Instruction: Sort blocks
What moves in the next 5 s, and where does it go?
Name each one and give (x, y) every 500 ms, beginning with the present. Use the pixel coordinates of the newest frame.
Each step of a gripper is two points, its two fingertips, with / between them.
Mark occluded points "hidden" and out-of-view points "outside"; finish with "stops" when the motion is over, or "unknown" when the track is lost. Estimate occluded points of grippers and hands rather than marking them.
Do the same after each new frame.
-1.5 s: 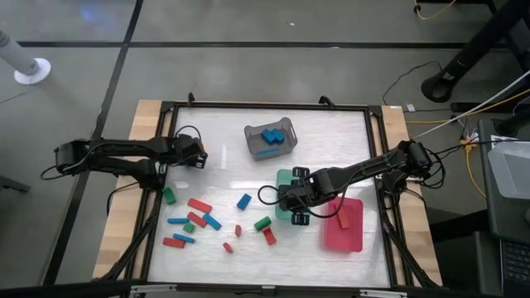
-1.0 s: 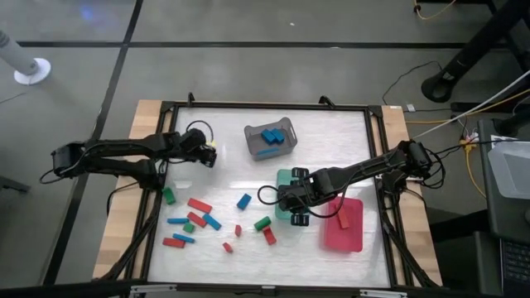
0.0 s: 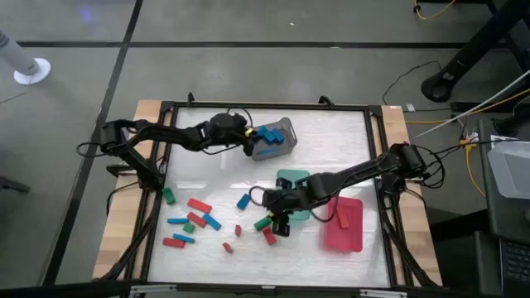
green cylinder block: (263, 223) hidden hidden (263, 223) (263, 223) (261, 220) (257, 212) (254, 207) stops
robot's left gripper: (260, 135)/(262, 137) (263, 136)/(266, 143) (261, 133)/(264, 141) (249, 133)/(251, 142) (241, 144)/(243, 152) (242, 147)/(244, 156) stops
robot's right gripper: (268, 218)/(269, 209) (263, 232)/(263, 223) (263, 238)/(262, 228) (265, 247)/(270, 239) (268, 245)/(275, 240) (264, 242)/(271, 236) (263, 241)/(269, 235) (264, 239)/(269, 235) (264, 242)/(268, 239) (256, 245)/(259, 241) (257, 264)/(259, 259)

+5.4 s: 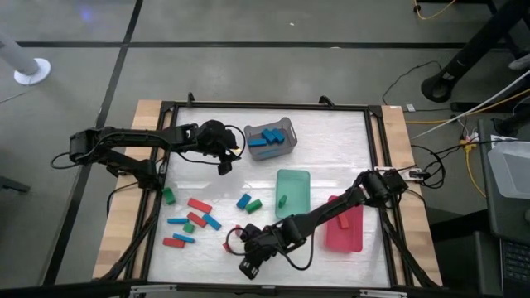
robot's right gripper: (245, 261)/(248, 257) (244, 266)/(253, 259) (247, 277)/(257, 271) (261, 254)/(273, 254) (263, 240)/(274, 240) (266, 230)/(277, 231) (266, 226)/(277, 227) (268, 230)/(279, 230) (271, 235)/(283, 235) (272, 238)/(284, 238) (276, 244)/(288, 244)

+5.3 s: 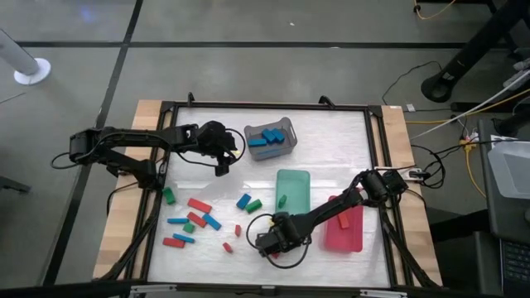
robot's left gripper: (237, 150)/(238, 159) (237, 150)/(238, 159) (237, 150)/(238, 159) (237, 150)/(238, 160) (237, 150)/(238, 160) (237, 150)/(238, 160) (237, 150)/(238, 160) (237, 150)/(238, 160) (237, 150)/(237, 160) (233, 157)/(234, 167) (234, 173)/(233, 183)
robot's right gripper: (275, 244)/(288, 243) (271, 240)/(283, 237) (270, 251)/(283, 251) (276, 250)/(289, 254) (275, 245)/(287, 250) (276, 244)/(287, 249) (280, 244)/(287, 246) (282, 240)/(290, 242) (309, 237)/(318, 236) (320, 233)/(328, 230) (332, 231)/(337, 224)

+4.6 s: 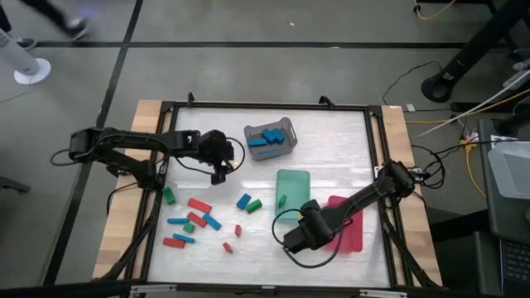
green cylinder block: (253, 206) (253, 206) (253, 206) (253, 206) (254, 205) (259, 200) (272, 189) (283, 181) (289, 183) (296, 184) (297, 185)
robot's left gripper: (234, 160)/(234, 170) (234, 176)/(233, 185) (245, 190)/(243, 200) (254, 199)/(253, 208) (255, 199)/(255, 209) (255, 201)/(255, 206) (268, 192)/(266, 198) (286, 178)/(285, 186) (290, 180)/(289, 191) (256, 184)/(253, 195) (238, 199)/(232, 209)
robot's right gripper: (321, 232)/(329, 228) (334, 231)/(339, 225) (336, 235)/(341, 227) (333, 235)/(342, 223) (330, 235)/(339, 223) (330, 235)/(339, 223) (318, 231)/(327, 220) (304, 238)/(313, 226) (302, 239)/(311, 227) (291, 239)/(300, 227) (274, 238)/(283, 226)

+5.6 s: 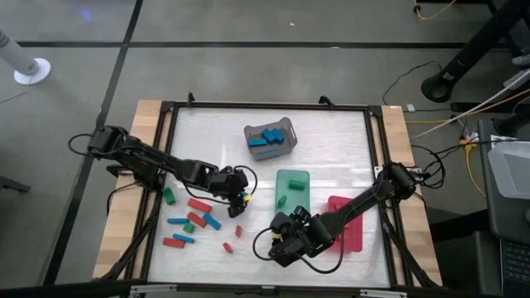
blue rectangular block: (242, 199) hidden hidden hidden (249, 195) (257, 165) (262, 141) (259, 141) (255, 144) stops
robot's left gripper: (245, 191)/(248, 201) (240, 193)/(244, 202) (239, 195)/(243, 203) (235, 197)/(236, 206) (236, 195)/(236, 201) (252, 156)/(251, 163) (256, 125)/(258, 134) (246, 129)/(248, 140) (218, 162)/(218, 172) (210, 172)/(210, 182) (211, 174)/(210, 184)
robot's right gripper: (274, 239)/(282, 226) (273, 239)/(282, 226) (273, 239)/(282, 226) (274, 239)/(282, 226) (265, 241)/(273, 228) (261, 244)/(269, 231) (260, 246)/(268, 233) (252, 245)/(259, 231) (249, 241)/(245, 226) (241, 237)/(232, 225) (243, 234)/(232, 226)

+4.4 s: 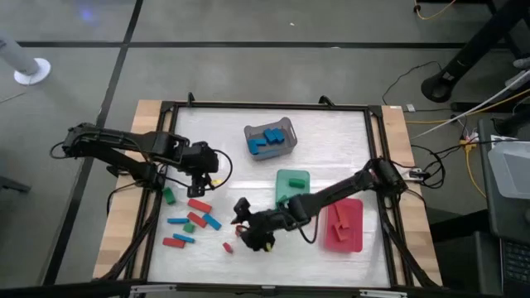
robot's left gripper: (212, 171)/(211, 181) (210, 174)/(210, 184) (211, 174)/(210, 184) (201, 174)/(204, 184) (177, 186)/(185, 192) (174, 192)/(181, 199) (170, 196)/(177, 203) (170, 196)/(177, 204) (170, 196)/(177, 203) (167, 199)/(175, 206) (158, 201)/(168, 204)
robot's right gripper: (241, 237)/(232, 225) (242, 235)/(231, 227) (245, 235)/(234, 227) (241, 233)/(238, 230) (248, 226)/(245, 223) (276, 222)/(274, 219) (296, 236)/(295, 232) (313, 244)/(313, 240) (344, 227)/(347, 223) (347, 229)/(351, 223) (326, 233)/(331, 225)

